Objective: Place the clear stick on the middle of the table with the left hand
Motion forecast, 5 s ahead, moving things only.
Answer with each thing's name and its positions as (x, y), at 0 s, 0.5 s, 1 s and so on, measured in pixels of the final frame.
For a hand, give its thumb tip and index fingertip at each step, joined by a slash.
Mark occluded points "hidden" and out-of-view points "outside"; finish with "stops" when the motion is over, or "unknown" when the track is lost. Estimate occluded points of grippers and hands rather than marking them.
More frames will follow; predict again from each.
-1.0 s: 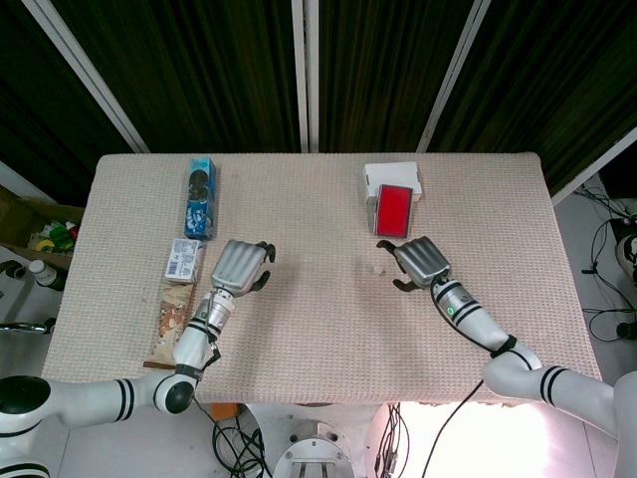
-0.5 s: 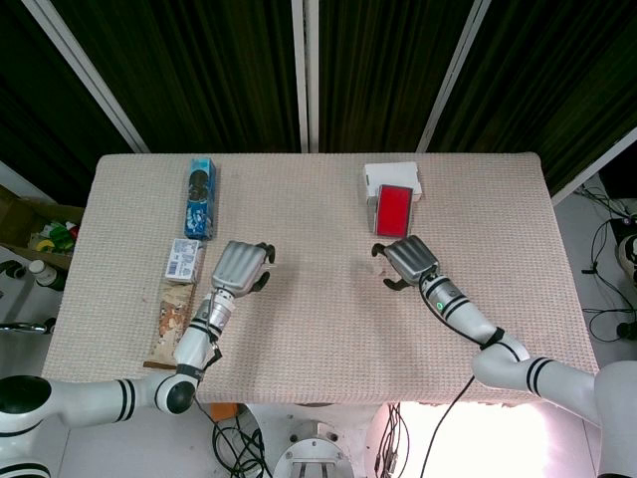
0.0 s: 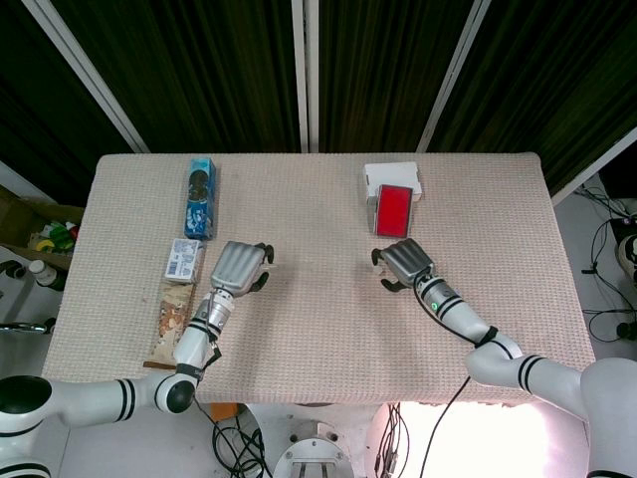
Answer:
clear stick (test tube): (264, 266) (264, 266) (265, 266) (274, 267) (296, 266) (307, 267) (313, 266) (313, 265) (311, 263) (308, 264) (301, 266)
small whitish cap: (378, 269) (378, 269) (379, 267) (383, 255) (377, 243) (358, 249) (350, 251) (346, 251) (345, 250) (343, 254) (335, 264)
left robot hand: (267, 273)/(271, 263) (265, 274)/(269, 263) (265, 274)/(269, 263) (275, 275)/(278, 264) (298, 275)/(301, 263) (308, 274)/(311, 262) (312, 274)/(315, 262) (315, 273)/(318, 261) (313, 271)/(316, 259) (307, 271)/(310, 259) (294, 272)/(299, 260)
right robot hand: (382, 281)/(375, 264) (381, 277)/(377, 264) (380, 273)/(378, 262) (384, 261)/(382, 248) (381, 249)/(378, 235) (363, 255)/(359, 241) (355, 257)/(352, 243) (351, 257)/(348, 244) (350, 258)/(345, 238) (362, 266)/(351, 215) (407, 263)/(404, 204)

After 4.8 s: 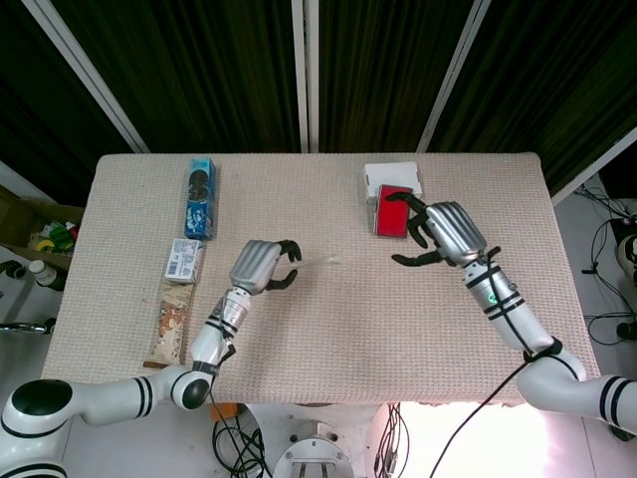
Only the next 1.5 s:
small whitish cap: (334, 260) (337, 271) (335, 282) (334, 284)
left robot hand: (296, 271)/(300, 259) (292, 273)/(297, 262) (279, 269)/(289, 240) (175, 263)/(175, 217)
right robot hand: (392, 257)/(386, 198) (430, 272)/(430, 214) (446, 284)/(447, 228) (497, 295)/(510, 233)

